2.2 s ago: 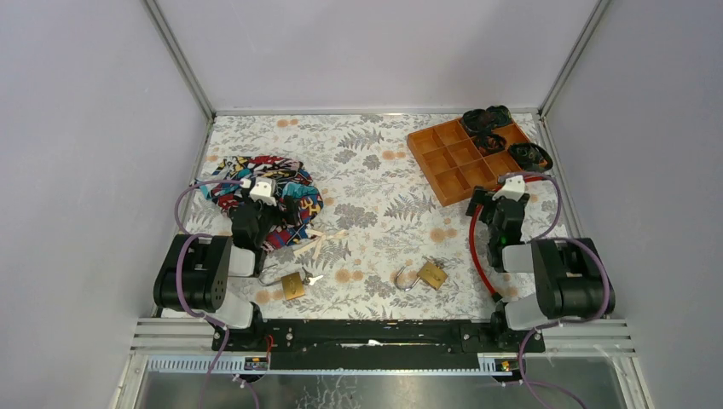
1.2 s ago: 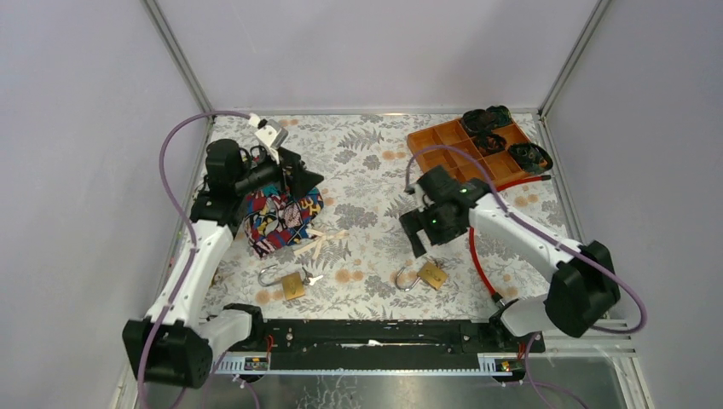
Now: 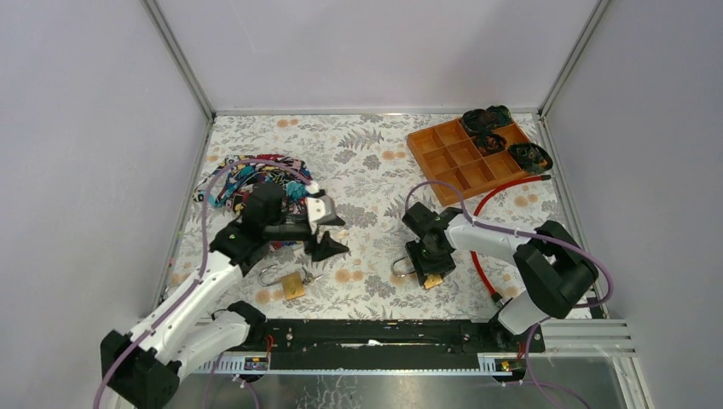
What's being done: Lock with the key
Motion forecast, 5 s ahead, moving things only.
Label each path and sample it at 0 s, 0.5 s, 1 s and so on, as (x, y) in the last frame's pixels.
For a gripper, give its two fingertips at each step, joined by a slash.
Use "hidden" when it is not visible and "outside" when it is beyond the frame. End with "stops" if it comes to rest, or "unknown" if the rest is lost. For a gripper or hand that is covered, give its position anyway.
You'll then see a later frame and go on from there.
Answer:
brass padlock: (420, 272) (407, 272) (398, 267) (390, 233) (396, 226) (396, 224) (395, 224) (394, 217) (395, 215) (398, 207) (409, 204)
robot's left gripper: (347, 225)/(351, 250) (381, 258)/(373, 287) (379, 270)/(379, 271) (373, 234)/(373, 236) (375, 225)/(375, 226) (376, 225)/(376, 227) (376, 211)/(375, 233) (367, 204)/(367, 222) (371, 218)/(371, 219) (377, 213)/(377, 215) (385, 216)/(384, 218)
robot's right gripper: (421, 283)/(438, 278) (399, 283)/(414, 281) (397, 283)/(412, 282) (393, 244)/(411, 226) (393, 242)/(403, 214) (393, 235)/(397, 217) (395, 231)/(396, 225) (396, 224)/(397, 217) (393, 223)/(393, 216) (394, 212)/(395, 204) (406, 207)/(405, 199)

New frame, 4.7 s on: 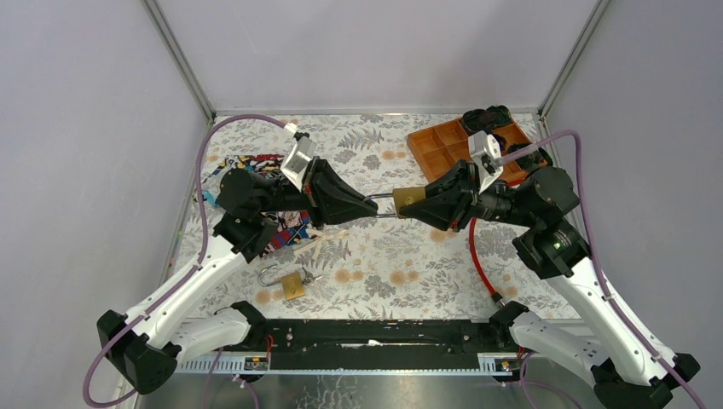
brass padlock: (401, 203) (413, 204) (414, 204) (417, 206) (420, 205) (429, 191) (430, 188) (430, 192) (419, 197) (393, 201) (382, 215)
robot's left gripper: (378, 209)/(378, 211) (388, 217)/(387, 219) (389, 205)/(389, 208) (393, 218)/(393, 221) (398, 218)/(398, 220) (411, 197)/(411, 200) (426, 165)/(426, 167) (419, 191)/(419, 194) (412, 206)/(412, 207) (390, 207)/(390, 209) (374, 218)/(374, 220)
robot's right gripper: (397, 205)/(398, 197) (409, 205)/(408, 196) (409, 203)/(406, 195) (415, 208)/(413, 199) (417, 208)/(415, 199) (420, 197)/(419, 188) (424, 173)/(425, 166) (421, 194)/(422, 186) (412, 200)/(412, 193) (412, 203)/(422, 171) (405, 218)/(411, 193)

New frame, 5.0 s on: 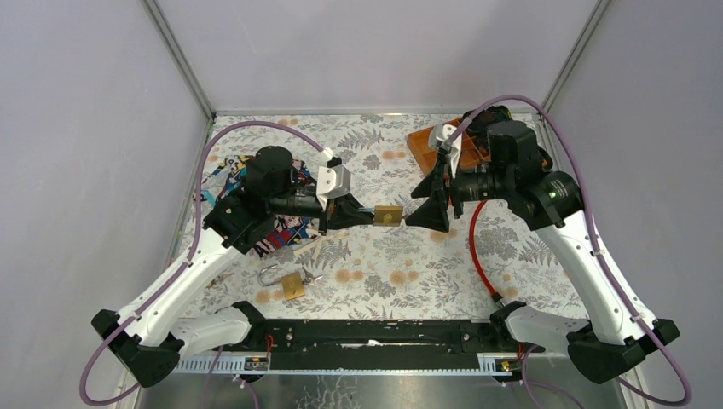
brass padlock: (382, 216) (382, 216) (361, 198) (345, 220) (370, 229) (369, 222) (369, 221) (369, 221) (369, 221) hidden hidden
silver padlock keys: (407, 218) (407, 218) (415, 211) (408, 219) (392, 235) stops
red cable lock: (497, 228) (497, 228) (497, 228) (497, 228) (497, 228) (497, 228) (497, 228) (497, 228) (494, 232) (477, 227) (469, 223)
cable lock keys: hidden hidden hidden hidden hidden hidden hidden hidden (483, 314) (441, 304) (427, 297)
robot's left gripper: (374, 218)/(374, 220) (374, 219)/(374, 220) (367, 210)/(367, 211) (342, 227)/(342, 227) (369, 234)/(370, 233) (348, 220)/(371, 214) (322, 199)/(350, 201) (319, 209)/(345, 213) (340, 212)/(358, 215) (430, 237)/(444, 251) (447, 237)/(456, 248)
robot's right gripper: (405, 220)/(410, 195) (401, 221)/(401, 216) (405, 213)/(405, 213) (406, 218)/(406, 218) (391, 234)/(391, 234) (407, 216)/(428, 221) (467, 213)/(494, 219) (471, 236)/(474, 237) (476, 225)/(476, 225) (468, 215)/(468, 215) (462, 211)/(462, 211)

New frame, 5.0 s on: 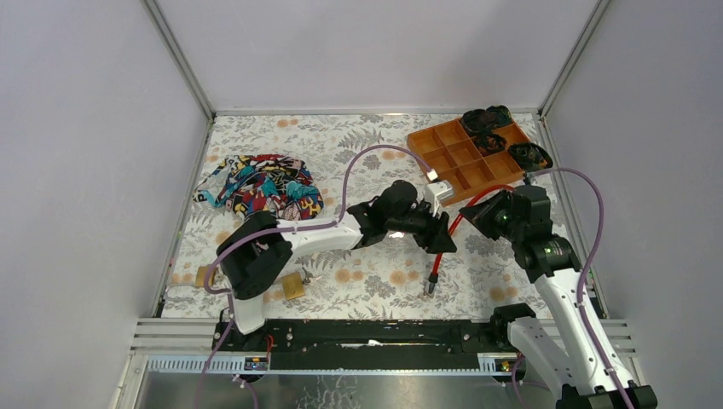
red cable lock: (469, 223) (454, 212) (419, 174) (411, 200) (415, 184) (419, 168) (422, 151) (423, 146) (423, 143) (424, 140) (447, 126)
cable lock keys: (427, 297) (417, 286) (373, 243) (364, 258) (364, 253) (365, 246) (364, 229) (364, 221) (363, 215) (363, 213) (400, 225)
robot's left gripper: (448, 237)/(456, 247) (438, 226)/(439, 228) (385, 198)/(386, 201) (375, 211)/(375, 214) (377, 210)/(377, 214) (377, 189)/(383, 208) (360, 182)/(374, 205) (364, 188)/(378, 207) (357, 179)/(373, 193) (370, 181)/(375, 186) (411, 181)/(409, 190)
robot's right gripper: (462, 211)/(462, 211) (468, 169)/(484, 173) (458, 188)/(487, 175) (447, 190)/(472, 173) (449, 177)/(450, 177) (452, 158)/(455, 158) (458, 157)/(461, 158) (458, 158)/(461, 159) (457, 157)/(459, 157) (455, 158)/(458, 158) (473, 113)/(474, 112)

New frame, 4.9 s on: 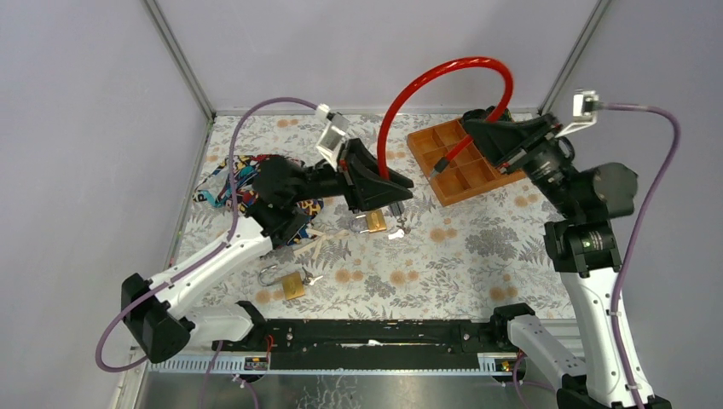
red cable lock: (444, 121) (465, 154) (471, 137) (546, 106) (562, 96) (578, 87) (583, 86) (580, 91) (590, 96) (600, 101) (603, 91)
cable lock keys: (400, 220) (404, 249) (403, 235) (421, 188) (436, 177) (449, 163) (453, 156) (449, 153) (453, 157) (457, 158) (458, 147)
robot's left gripper: (411, 181)/(410, 188) (412, 234)/(404, 247) (423, 195)/(418, 207) (442, 130)/(439, 144) (461, 110)/(458, 124) (474, 103)/(472, 117) (475, 90)/(474, 105) (471, 90)/(469, 106) (479, 89)/(477, 106) (491, 92)/(490, 108) (501, 70)/(501, 87)
robot's right gripper: (467, 121)/(468, 120) (473, 123)/(474, 119) (475, 126)/(475, 124) (535, 98)/(533, 96) (544, 87)/(541, 85) (547, 80)/(544, 79) (553, 84)/(550, 84) (555, 82)/(552, 81) (558, 81)/(555, 81) (568, 78)/(564, 78) (548, 83)/(545, 83)

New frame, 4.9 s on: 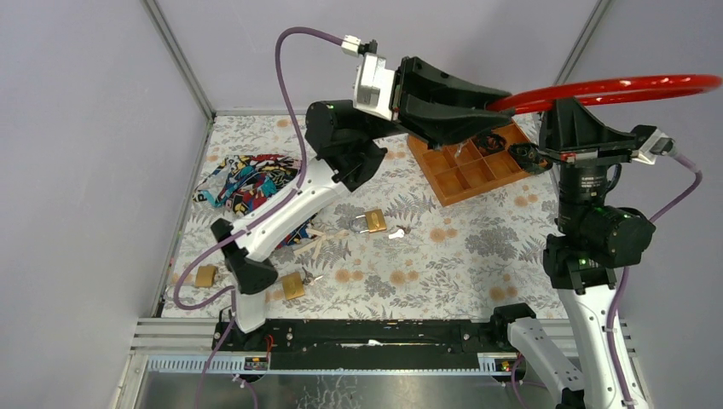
red cable lock: (603, 94) (600, 73) (581, 78) (550, 74) (519, 71) (502, 49) (454, 15) (407, 5) (392, 9) (391, 12) (398, 14)
cable lock keys: (460, 148) (450, 140) (461, 153) (474, 154) (468, 156) (469, 149) (446, 120) (414, 110) (402, 114) (403, 118) (407, 122)
robot's left gripper: (498, 81)/(497, 98) (497, 64)/(497, 80) (490, 90)/(492, 104) (489, 107)/(492, 118) (487, 105)/(492, 113) (486, 102)/(489, 110) (461, 62)/(463, 66) (418, 54)/(422, 58) (411, 59)/(413, 66) (414, 56)/(416, 65) (421, 60)/(423, 69)
robot's right gripper: (556, 84)/(552, 85) (536, 67)/(532, 68) (531, 71)/(530, 73) (528, 71)/(529, 73) (511, 82)/(512, 83) (491, 94)/(499, 92) (475, 177)/(504, 142) (445, 123)/(457, 99) (429, 101)/(421, 104) (408, 104)/(398, 113) (404, 105)/(398, 109)

